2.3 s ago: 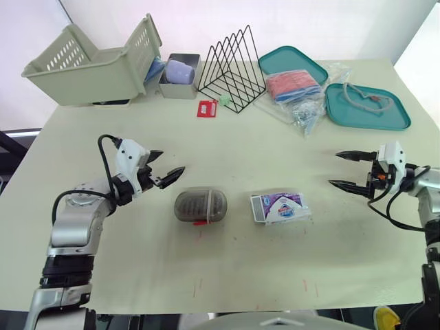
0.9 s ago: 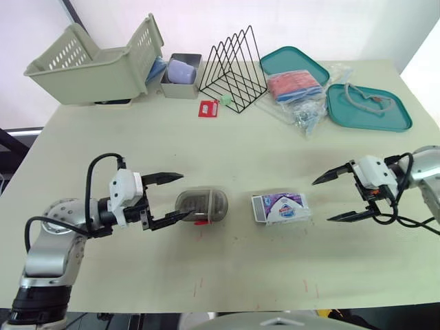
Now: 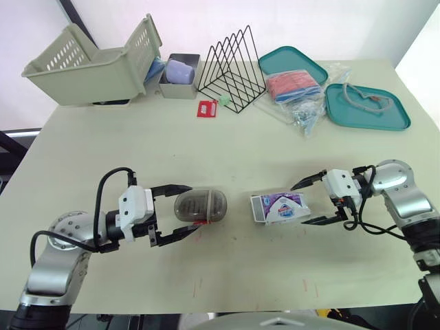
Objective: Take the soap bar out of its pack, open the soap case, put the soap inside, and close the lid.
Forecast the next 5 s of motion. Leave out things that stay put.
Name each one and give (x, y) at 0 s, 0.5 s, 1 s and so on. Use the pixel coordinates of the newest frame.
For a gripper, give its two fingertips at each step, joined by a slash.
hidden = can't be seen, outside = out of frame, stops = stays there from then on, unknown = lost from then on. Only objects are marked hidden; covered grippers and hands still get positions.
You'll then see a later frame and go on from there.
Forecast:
purple and white soap pack: (280, 208) (277, 211) (286, 210) (311, 199) (336, 187) (366, 156) (385, 147) (396, 151) stops
green soap bar: hidden hidden (269, 213) (286, 201) (303, 189) (307, 187) stops
left gripper: (192, 188)/(201, 225) (192, 188)/(201, 225) (192, 188)/(200, 225) (193, 189)/(201, 225) (194, 189)/(202, 225) (194, 188)/(202, 224) (195, 186)/(204, 221) (196, 186)/(205, 221) (195, 188)/(202, 222) (192, 188)/(196, 223) (191, 189)/(192, 223)
right gripper: (290, 190)/(301, 223) (296, 195)/(299, 209) (308, 195)/(310, 201) (335, 187)/(336, 194) (362, 180)/(362, 186) (391, 160)/(388, 165) (396, 160)/(393, 163) (403, 159)/(380, 167) (393, 163)/(368, 181) (365, 177)/(356, 205) (343, 188)/(346, 225)

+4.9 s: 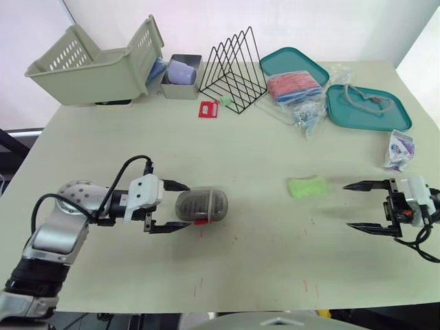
purple and white soap pack: (399, 151) (399, 151) (399, 151) (402, 152) (406, 153) (408, 153) (408, 153) (408, 153) (408, 153) (406, 153) hidden
translucent grey soap case body: (195, 206) (196, 207) (197, 207) (213, 198) (239, 182) (255, 172) (256, 169) (256, 166) (254, 166) (251, 170) (251, 169)
translucent grey soap case lid: (219, 206) (220, 206) (221, 206) (238, 196) (265, 180) (281, 169) (280, 166) (283, 162) (309, 154) (351, 150) (358, 150)
ribbed grey soap tray: (201, 207) (202, 207) (203, 207) (219, 198) (245, 182) (261, 172) (261, 169) (261, 166) (258, 166) (255, 170) (255, 169)
left gripper: (190, 189)/(192, 223) (194, 190)/(194, 223) (197, 192)/(196, 222) (213, 183)/(213, 213) (238, 167)/(240, 199) (253, 157)/(257, 189) (253, 154)/(257, 186) (253, 151)/(257, 184) (250, 152)/(255, 183) (246, 157)/(252, 187) (247, 157)/(252, 186)
right gripper: (343, 188)/(346, 224) (341, 191)/(345, 227) (340, 194)/(344, 230) (323, 186)/(327, 215) (296, 172)/(301, 186) (279, 164)/(283, 170) (274, 166)/(279, 171) (277, 163)/(282, 168) (303, 155)/(307, 160) (343, 151)/(346, 154) (348, 152)/(352, 156)

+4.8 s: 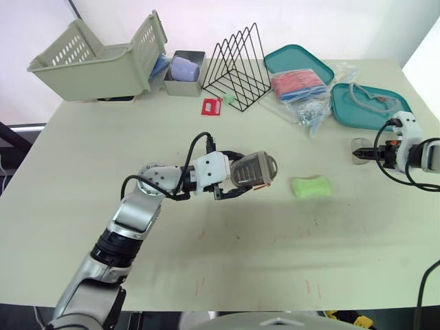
translucent grey soap case body: (251, 170) (250, 168) (249, 165) (243, 173) (248, 162) (239, 172) (226, 175) (216, 178) (215, 182) (214, 186) (212, 190)
translucent grey soap case lid: (362, 151) (352, 149) (352, 149) (346, 147) (351, 149) (349, 148) (349, 148) (348, 148) (346, 148) (344, 148) (340, 148)
ribbed grey soap tray: (256, 170) (255, 168) (253, 165) (247, 173) (252, 163) (262, 181) (260, 183) (259, 184) (258, 185) (257, 185) (254, 186)
left gripper: (247, 157)/(252, 187) (246, 156)/(252, 186) (245, 153)/(252, 181) (242, 161)/(243, 188) (245, 149)/(242, 173) (237, 161)/(232, 184) (226, 164)/(224, 188) (218, 167)/(216, 191) (216, 172)/(215, 196) (214, 176)/(213, 201) (211, 180)/(210, 205)
right gripper: (352, 153)/(355, 156) (343, 152)/(346, 155) (351, 138)/(338, 157) (349, 188)/(346, 221) (343, 186)/(340, 219) (343, 186)/(340, 218) (344, 185)/(340, 216) (345, 184)/(341, 215) (346, 184)/(342, 215) stops

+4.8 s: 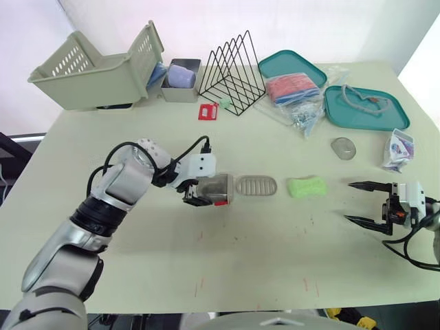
purple and white soap pack: (399, 151) (391, 148) (383, 145) (377, 144) (374, 143) (370, 142) (380, 146) (379, 147) (385, 146) (390, 144) (398, 148)
green soap bar: (307, 187) (301, 187) (296, 187) (292, 187) (290, 187) (287, 187) (294, 188) (294, 188) (297, 187) (301, 186) (305, 188)
translucent grey soap case body: (214, 189) (209, 192) (203, 196) (200, 199) (196, 201) (193, 204) (201, 200) (201, 199) (201, 197) (203, 195) (208, 192)
translucent grey soap case lid: (343, 148) (336, 147) (330, 146) (325, 146) (322, 146) (318, 146) (327, 148) (327, 147) (331, 146) (335, 145) (342, 147)
ribbed grey soap tray: (256, 186) (252, 187) (247, 188) (243, 190) (241, 191) (239, 192) (245, 191) (245, 190) (246, 189) (250, 187) (255, 186)
left gripper: (213, 179)/(212, 204) (207, 182)/(207, 208) (201, 186)/(202, 212) (196, 188)/(198, 216) (193, 191)/(195, 218) (189, 193)/(192, 221) (196, 188)/(201, 218) (195, 186)/(201, 217) (198, 177)/(205, 208) (210, 171)/(221, 203) (213, 186)/(226, 219)
right gripper: (348, 184)/(344, 216) (348, 184)/(345, 216) (349, 184)/(346, 216) (349, 185)/(345, 216) (348, 186)/(345, 217) (346, 186)/(344, 218) (345, 187)/(343, 218) (345, 187)/(343, 219) (333, 179)/(334, 212) (317, 169)/(322, 204) (294, 171)/(300, 201)

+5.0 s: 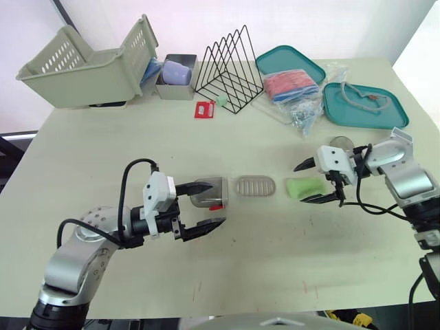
green soap bar: (305, 188) (305, 188) (304, 186) (302, 184) (257, 179) (254, 181) (256, 184) stops
left gripper: (213, 186)/(226, 219) (208, 190)/(219, 222) (206, 189)/(216, 222) (203, 188)/(212, 222) (201, 182)/(209, 215) (201, 180)/(210, 213) (201, 179)/(210, 212) (197, 176)/(204, 209) (199, 176)/(200, 206) (204, 175)/(204, 205) (207, 176)/(206, 206)
right gripper: (294, 171)/(300, 201) (298, 172)/(303, 200) (297, 174)/(301, 197) (296, 175)/(298, 194) (252, 170)/(252, 190) (250, 172)/(250, 191) (253, 164)/(255, 190) (270, 168)/(273, 200) (307, 184)/(310, 219) (319, 185)/(320, 220) (324, 188)/(324, 221)

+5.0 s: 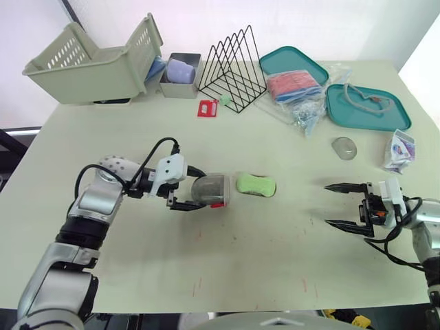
translucent grey soap case body: (210, 190) (210, 190) (211, 190) (210, 189) (210, 188) (210, 189) (211, 189) (217, 187) (222, 186) (229, 185) (239, 186)
left gripper: (207, 176)/(206, 206) (208, 176)/(208, 208) (208, 177)/(209, 207) (207, 176)/(208, 205) (206, 175)/(208, 205) (207, 176)/(209, 206) (208, 176)/(210, 205) (213, 174)/(215, 204) (218, 172)/(220, 202) (225, 171)/(227, 202) (235, 172)/(237, 202)
right gripper: (324, 188)/(324, 221) (325, 191)/(325, 224) (324, 192)/(325, 225) (299, 183)/(299, 216) (272, 175)/(271, 205) (261, 173)/(257, 200) (260, 174)/(256, 200) (262, 175)/(260, 200) (265, 175)/(265, 200) stops

